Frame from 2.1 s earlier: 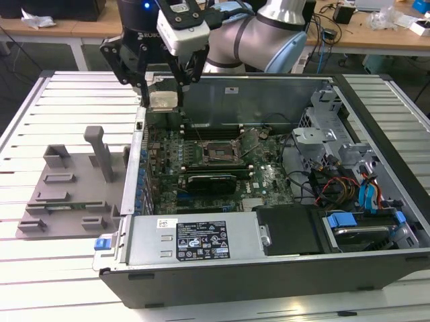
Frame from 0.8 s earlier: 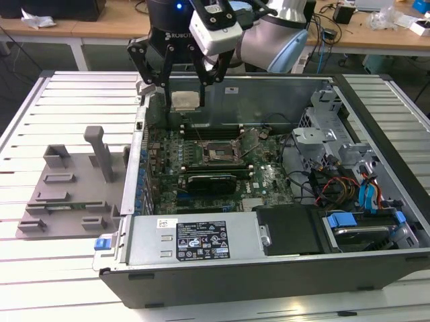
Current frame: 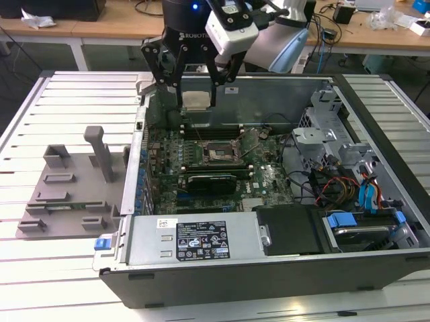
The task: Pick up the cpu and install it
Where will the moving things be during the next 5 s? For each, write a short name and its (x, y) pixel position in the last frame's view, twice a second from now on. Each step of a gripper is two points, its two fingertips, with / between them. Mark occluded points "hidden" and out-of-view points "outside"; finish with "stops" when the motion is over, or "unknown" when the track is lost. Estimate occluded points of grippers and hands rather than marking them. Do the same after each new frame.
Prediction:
silver square CPU: (196, 101) (204, 101) (211, 101) (219, 101) (226, 101) (232, 100) (238, 100) (244, 99) (245, 100) (244, 102) (243, 105)
gripper: (211, 106)/(183, 107) (216, 106)/(189, 107) (225, 106)/(198, 107) (231, 106)/(204, 107) (238, 105)/(211, 106) (244, 105)/(218, 105) (254, 103)/(228, 104) (257, 103)/(232, 104) (256, 104)/(231, 104) (254, 106)/(230, 106) (253, 109)/(229, 109)

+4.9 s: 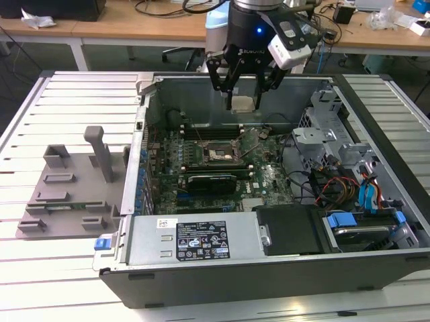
silver square CPU: (243, 105) (242, 108) (239, 111) (237, 113) (234, 114) (231, 115) (229, 116) (229, 117) (228, 119) (228, 121) (227, 125)
gripper: (253, 108)/(230, 109) (252, 112)/(229, 113) (249, 115)/(227, 116) (242, 117)/(220, 118) (239, 119)/(217, 120) (239, 119)/(217, 120) (239, 119)/(217, 120) (239, 120)/(217, 121) (238, 121)/(217, 122) (237, 124)/(216, 125) (237, 128)/(216, 128)

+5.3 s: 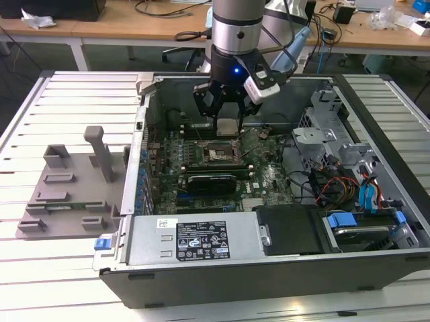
silver square CPU: (227, 127) (227, 128) (227, 129) (227, 130) (226, 131) (226, 133) (226, 134) (226, 135) (225, 138) (225, 141) (225, 142)
gripper: (237, 129)/(216, 130) (236, 131)/(216, 132) (236, 132)/(216, 133) (236, 133)/(215, 134) (236, 134)/(215, 135) (236, 136)/(215, 137) (235, 137)/(215, 138) (235, 139)/(215, 140) (235, 142)/(215, 143) (234, 145)/(214, 145) (234, 146)/(214, 147)

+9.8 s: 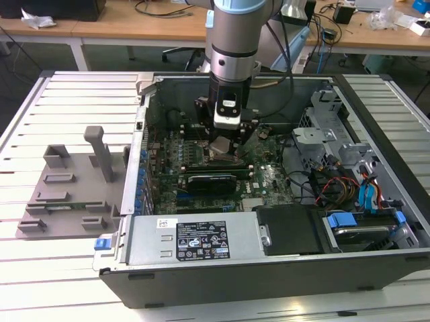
gripper: (230, 153)/(213, 144) (230, 153)/(213, 144) (229, 153)/(213, 144) (228, 154)/(213, 143) (227, 154)/(214, 143) (226, 154)/(214, 142) (225, 154)/(214, 142) (224, 154)/(215, 141) stops

